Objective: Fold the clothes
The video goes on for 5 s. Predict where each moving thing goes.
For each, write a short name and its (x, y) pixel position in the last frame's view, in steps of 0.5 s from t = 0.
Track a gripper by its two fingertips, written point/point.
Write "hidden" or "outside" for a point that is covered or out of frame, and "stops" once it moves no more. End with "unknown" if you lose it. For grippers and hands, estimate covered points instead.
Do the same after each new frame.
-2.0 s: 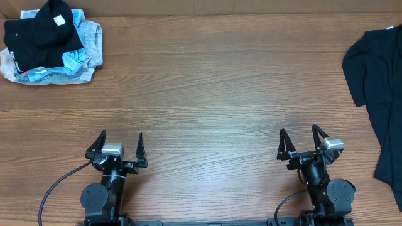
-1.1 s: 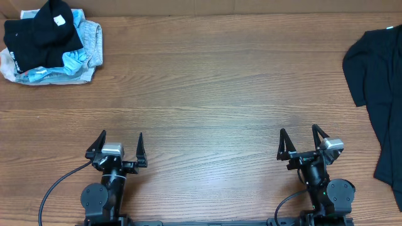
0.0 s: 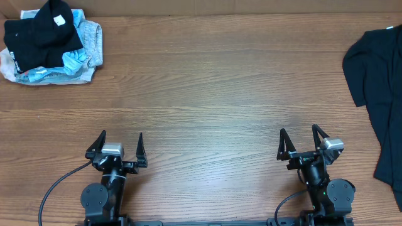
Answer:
robot's right gripper: (282, 131)/(313, 126) (283, 129)/(313, 122) (280, 136)/(295, 125) (316, 121)/(336, 114) (333, 50)/(362, 64) (353, 30)/(382, 49) (369, 51)/(394, 72) (356, 71)/(377, 91) (352, 89)/(370, 111) (353, 91)/(366, 111) (354, 95)/(361, 106)

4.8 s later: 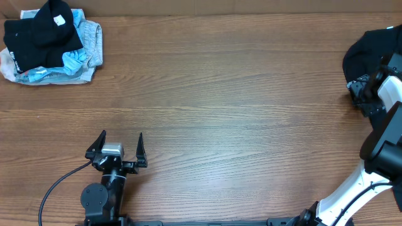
black t-shirt: (387, 98) (387, 98) (385, 96) (330, 89) (264, 94) (242, 95) stops
robot's right gripper: (353, 92)/(364, 109) (356, 102)/(357, 102) (345, 89)/(345, 89) (266, 60)/(266, 60) (176, 95)/(177, 95) (191, 82)/(215, 90) (274, 45)/(294, 61) (259, 63)/(280, 77) (258, 62)/(274, 72) stops

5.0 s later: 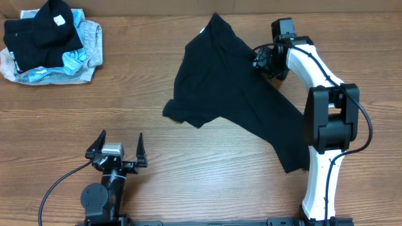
black t-shirt: (242, 95) (250, 90) (268, 83) (264, 88) stops
robot's left gripper: (106, 132)/(140, 135) (106, 132)/(140, 135) (106, 132)/(140, 135) (106, 132)/(140, 135) (106, 132)/(140, 135) (106, 132)/(140, 135) (106, 132)/(140, 135) (115, 124)/(150, 134) (123, 88)/(157, 107) (135, 61)/(166, 72) (155, 75)/(186, 81)
robot's right gripper: (258, 65)/(275, 74) (267, 69)/(268, 69) outside/(343, 4) (325, 10)/(357, 21) (310, 17)/(341, 33) (297, 24)/(330, 41) (261, 59)/(298, 71) (285, 59)/(317, 77) (337, 52)/(363, 78) (333, 49)/(359, 76) (333, 49)/(359, 76)

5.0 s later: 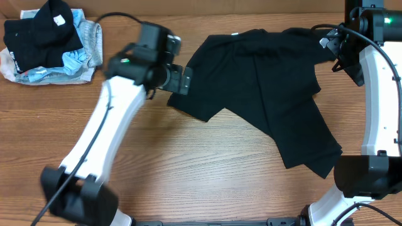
black t-shirt: (264, 89) (264, 89) (264, 89) (258, 87) (242, 84) (230, 86) (217, 87) (207, 89) stops
robot's left gripper: (155, 75)/(186, 81) (155, 92)/(182, 96) (161, 100)/(184, 104) (173, 101)/(173, 101) (146, 70)/(146, 70) (123, 74)/(123, 74) (129, 95)/(130, 95) (129, 95)/(130, 95) (129, 96)/(130, 96) (130, 94)/(132, 93) (130, 93)/(134, 92)
robot's right gripper: (333, 49)/(359, 76) (333, 49)/(359, 76) (333, 49)/(359, 76) (333, 49)/(359, 76) (333, 49)/(359, 76) (316, 40)/(341, 66) (258, 122)/(275, 123) (214, 162)/(242, 153) (208, 173)/(236, 162) (217, 173)/(229, 169) (211, 172)/(236, 161)

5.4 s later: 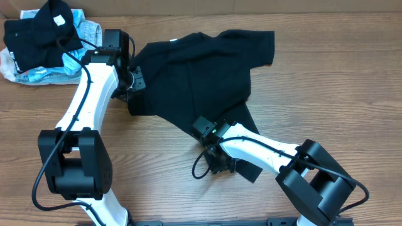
black t-shirt: (205, 88) (206, 89) (206, 89) (208, 89) (209, 89) (211, 88) (211, 87) (212, 85) (214, 88) (215, 92) (227, 90)
robot's right gripper: (217, 170)/(231, 164) (234, 158)/(237, 157) (235, 156)/(237, 155) (242, 156)/(246, 155) (246, 155)/(253, 153) (249, 154)/(256, 153) (252, 152)/(253, 152) (254, 134)/(259, 134) (255, 133)/(255, 133) (251, 125)/(252, 125) (306, 90)/(306, 90)

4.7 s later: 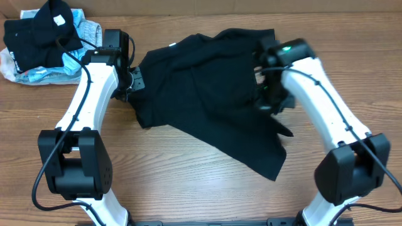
black t-shirt: (215, 92) (235, 88) (244, 89) stops
robot's left gripper: (128, 93)/(138, 90) (127, 93)/(138, 90) (133, 94)/(142, 92) (139, 100)/(159, 95) (177, 129)/(204, 124) (180, 138)/(203, 127) (190, 128)/(191, 128) (167, 122)/(167, 122) stops
robot's right gripper: (269, 113)/(269, 113) (326, 73)/(326, 73) (326, 75)/(353, 93) (326, 83)/(352, 105) (333, 85)/(357, 108) (333, 86)/(358, 109) (324, 105)/(349, 127) (320, 121)/(340, 143) (323, 127)/(337, 147) (323, 136)/(332, 150) (329, 145)/(329, 145)

